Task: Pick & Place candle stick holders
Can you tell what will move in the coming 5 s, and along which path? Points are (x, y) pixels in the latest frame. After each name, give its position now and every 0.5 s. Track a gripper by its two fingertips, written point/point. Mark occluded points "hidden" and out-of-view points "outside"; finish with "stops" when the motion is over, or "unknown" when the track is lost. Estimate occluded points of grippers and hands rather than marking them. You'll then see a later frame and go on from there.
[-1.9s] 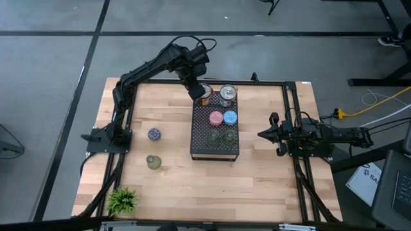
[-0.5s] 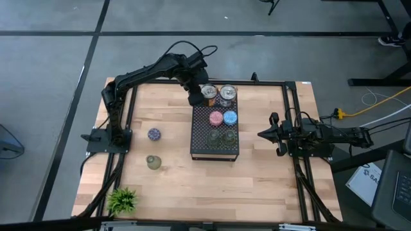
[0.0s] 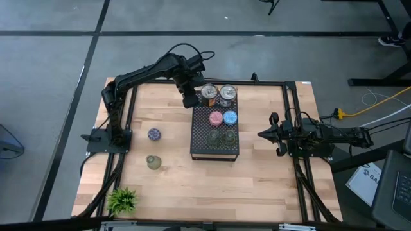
robot's left gripper: (193, 98)/(193, 98) (189, 104)/(189, 104) (181, 115)/(181, 115) (173, 125)/(173, 125) (170, 123)/(170, 130) (163, 120)/(164, 133) (159, 122)/(160, 136) (159, 125)/(157, 139) (153, 129)/(151, 142) (150, 129)/(150, 143) (153, 126)/(153, 141)

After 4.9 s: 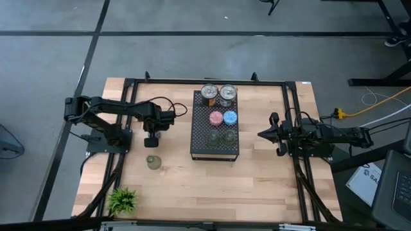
purple glass candle holder: (154, 135) (154, 135) (154, 135) (154, 135) (154, 134) (155, 133) (156, 132) (159, 128) (166, 119) (176, 110) (189, 107)
robot's left gripper: (153, 127)/(153, 141) (153, 128)/(153, 143) (158, 128)/(158, 142) (157, 127)/(157, 142) (157, 128)/(157, 141) (157, 130)/(157, 141) (158, 130)/(158, 140) (162, 125)/(163, 136) (168, 116)/(170, 127) (177, 106)/(179, 117) (191, 102)/(192, 114)

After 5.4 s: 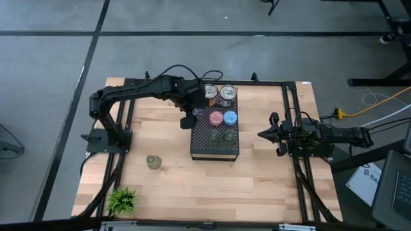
robot's left gripper: (198, 108)/(198, 120) (200, 114)/(200, 127) (201, 114)/(202, 126) (204, 113)/(204, 125) (203, 112)/(203, 124) (203, 112)/(203, 124) (203, 112)/(203, 124) (203, 112)/(204, 124) (203, 111)/(203, 126) (202, 111)/(203, 125) (198, 108)/(199, 123)

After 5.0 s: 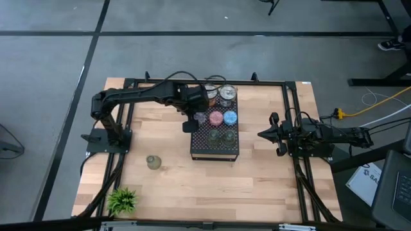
robot's left gripper: (198, 108)/(199, 123) (190, 111)/(190, 126) (179, 124)/(175, 138) (169, 142)/(162, 157) (163, 153)/(156, 168) (160, 154)/(153, 169) (156, 153)/(150, 168) (155, 153)/(149, 167) (155, 153)/(150, 167) (154, 155)/(150, 167) (154, 157)/(151, 165)

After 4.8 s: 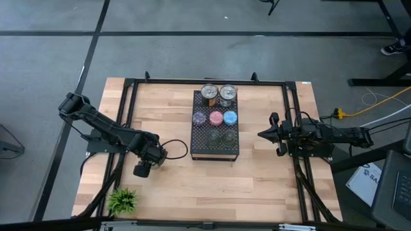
green glass candlestick holder: (153, 162) (154, 162) (155, 161) (160, 156) (167, 151) (176, 143) (187, 137) (196, 137) (198, 138) stops
robot's left gripper: (154, 156)/(151, 166) (154, 157)/(151, 165) (155, 157)/(153, 165) (159, 151)/(158, 159) (163, 145)/(163, 153) (172, 136)/(172, 144) (186, 129)/(186, 137) (195, 130)/(195, 138) (197, 131)/(197, 139) (199, 131)/(199, 138) (201, 131)/(201, 139)

